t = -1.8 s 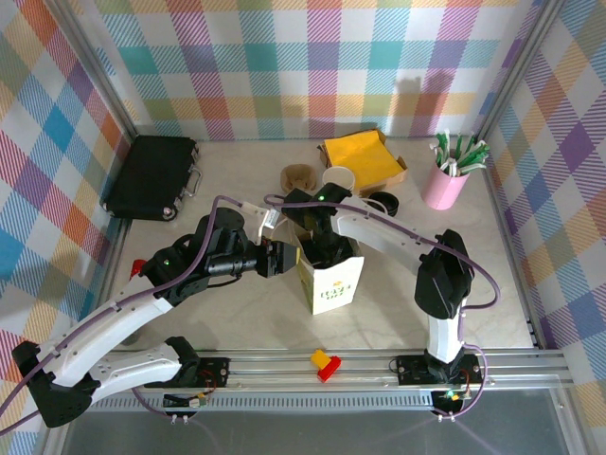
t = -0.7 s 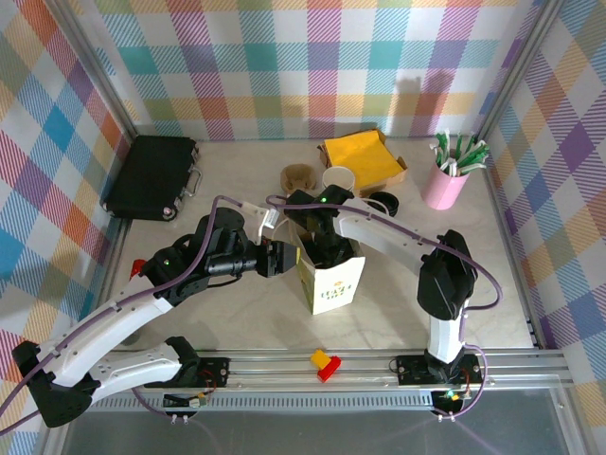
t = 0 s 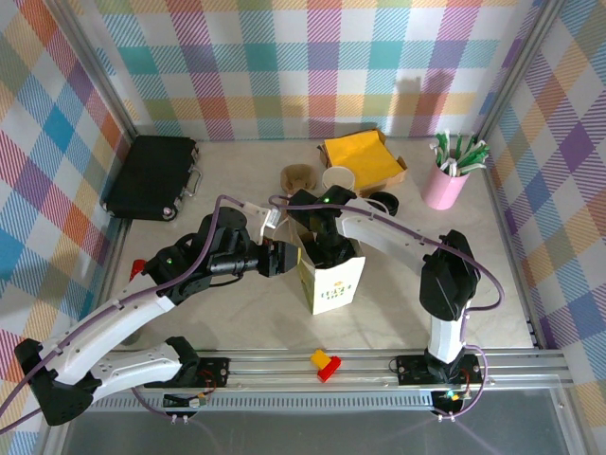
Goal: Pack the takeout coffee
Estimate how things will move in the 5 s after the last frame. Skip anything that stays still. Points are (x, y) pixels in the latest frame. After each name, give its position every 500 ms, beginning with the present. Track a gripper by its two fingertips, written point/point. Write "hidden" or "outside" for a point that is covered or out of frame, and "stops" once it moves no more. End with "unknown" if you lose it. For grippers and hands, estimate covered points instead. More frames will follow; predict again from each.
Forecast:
robot's left gripper: (288, 247)/(300, 251) (288, 247)/(299, 251) (287, 247)/(299, 251) (285, 246)/(298, 250) (282, 249)/(295, 252) (288, 249)/(300, 252) (288, 245)/(300, 248) (285, 241)/(299, 244) (281, 231)/(297, 234) (271, 214)/(289, 218) (260, 202)/(281, 205)
robot's right gripper: (317, 272)/(339, 265) (318, 271)/(340, 265) (313, 265)/(340, 258) (311, 261)/(344, 253) (311, 258)/(346, 250) (311, 255)/(346, 250) (310, 251)/(346, 246) (311, 241)/(348, 238) (316, 222)/(352, 219) (367, 183)/(403, 187) (429, 159)/(459, 169)

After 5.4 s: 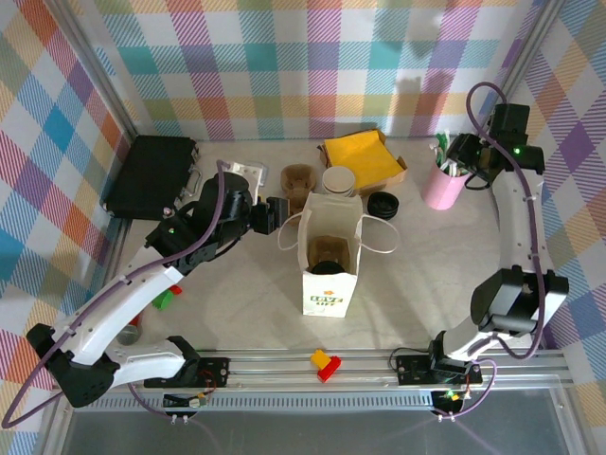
robot's left gripper: (261, 197)/(282, 201) (266, 195)/(287, 201) (270, 195)/(291, 201) (270, 196)/(291, 201) (271, 196)/(292, 202) (273, 197)/(293, 203) stops
robot's right gripper: (455, 151)/(477, 163) (453, 145)/(469, 155) (452, 138)/(463, 145) (448, 141)/(457, 147) (445, 141)/(453, 146) (449, 143)/(450, 144) (456, 135)/(456, 135) (457, 148)/(465, 152) (451, 161)/(458, 165) (454, 162)/(456, 163) (465, 150)/(465, 150)

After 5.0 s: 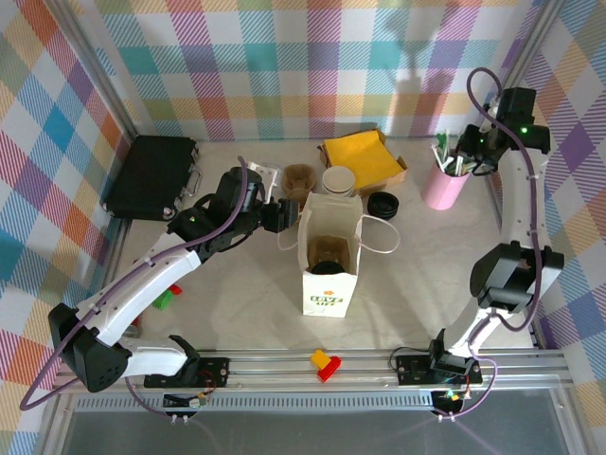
white wrapped straw: (457, 170) (465, 166) (465, 160) (461, 133) (423, 137) (362, 193) (331, 236) (330, 261) (337, 272) stops
white wrapped straw: (440, 165) (424, 157) (426, 152) (425, 152) (425, 152) (425, 152) (425, 152) (425, 152) hidden hidden (425, 152)
robot's left gripper: (274, 200)/(293, 205) (266, 201)/(286, 206) (265, 203)/(285, 208) (263, 204)/(282, 209) (258, 206)/(278, 210) (251, 209)/(271, 213) (249, 211)/(269, 215) (248, 213)/(268, 217) (247, 215)/(267, 219) (248, 220)/(268, 224) (247, 221)/(266, 225)
robot's right gripper: (465, 149)/(466, 149) (476, 142)/(477, 142) (474, 138)/(475, 138) (491, 105)/(492, 105) (451, 118)/(451, 118) (379, 169)/(379, 169) (347, 219)/(348, 219) (323, 230)/(340, 225) (344, 178)/(363, 176) (339, 258)/(361, 252) (335, 275)/(349, 271)

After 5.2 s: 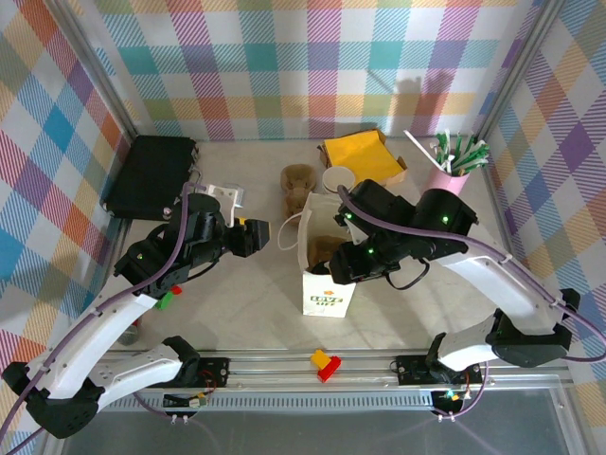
white wrapped straw: (334, 270) (330, 261) (335, 251) (342, 264) stops
yellow napkin: (363, 159) (363, 159) (363, 159) (363, 159) (363, 159) (363, 159) (363, 159) (363, 159) (363, 157) (363, 146) (363, 135)
robot's left gripper: (246, 221)/(266, 225) (247, 223)/(266, 227) (248, 224)/(267, 227) (251, 224)/(270, 228) (256, 224)/(274, 227) (255, 223)/(274, 226) (257, 224)/(276, 227) stops
robot's right gripper: (337, 275)/(351, 272) (346, 263)/(348, 262) (337, 228)/(345, 225) (358, 181)/(378, 179) (367, 148)/(385, 150) (358, 147)/(374, 147) (359, 156)/(375, 156) (355, 156)/(375, 155) (355, 166)/(375, 166) (360, 166)/(372, 166) (369, 144)/(371, 144)

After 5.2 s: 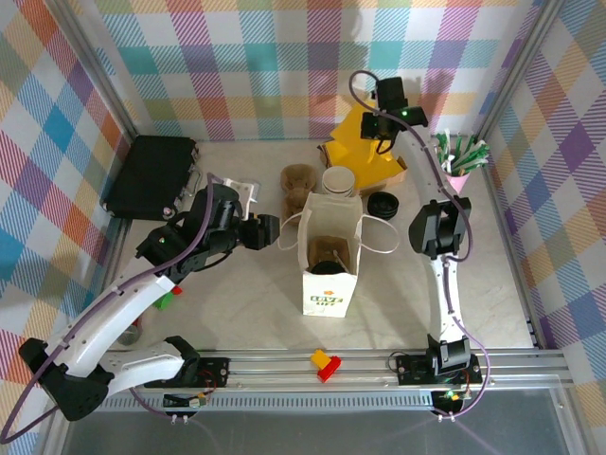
yellow napkin: (364, 131) (354, 98) (326, 185) (320, 223) (318, 230) (322, 238) (329, 246) (330, 249) stops
robot's left gripper: (258, 219)/(276, 222) (262, 218)/(280, 220) (274, 223)/(287, 222) (285, 229)/(297, 229) (283, 230)/(296, 229) (277, 231)/(290, 232) (275, 232)/(288, 232) (266, 230)/(281, 231) (207, 201)/(245, 201) (159, 230)/(197, 221) (173, 245)/(207, 237)
robot's right gripper: (372, 129)/(374, 129) (371, 97)/(373, 98) (341, 181)/(341, 182) (333, 223)/(334, 224) (337, 229)/(338, 230) (337, 238)/(339, 239) (334, 235)/(346, 236) (321, 209)/(344, 208) (417, 189)/(455, 198) (429, 235)/(464, 246) (407, 235)/(440, 237)

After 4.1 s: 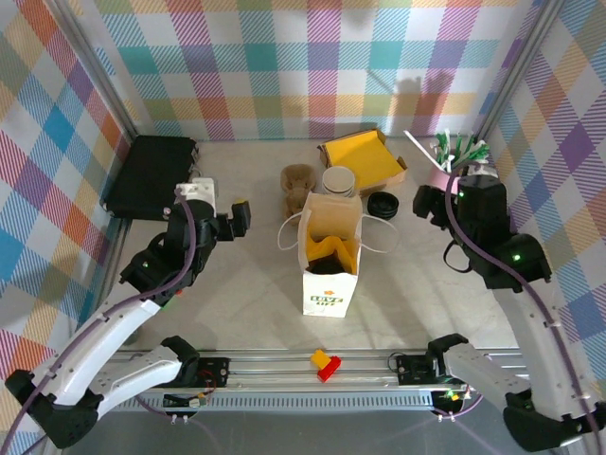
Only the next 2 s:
robot's left gripper: (198, 202)/(239, 202) (157, 235)/(194, 225) (176, 241)/(209, 235) (187, 229)/(219, 224) (187, 224)/(219, 219)
robot's right gripper: (425, 192)/(464, 204) (427, 237)/(461, 247) (405, 232)/(438, 233) (397, 224)/(427, 223) (398, 220)/(429, 219)

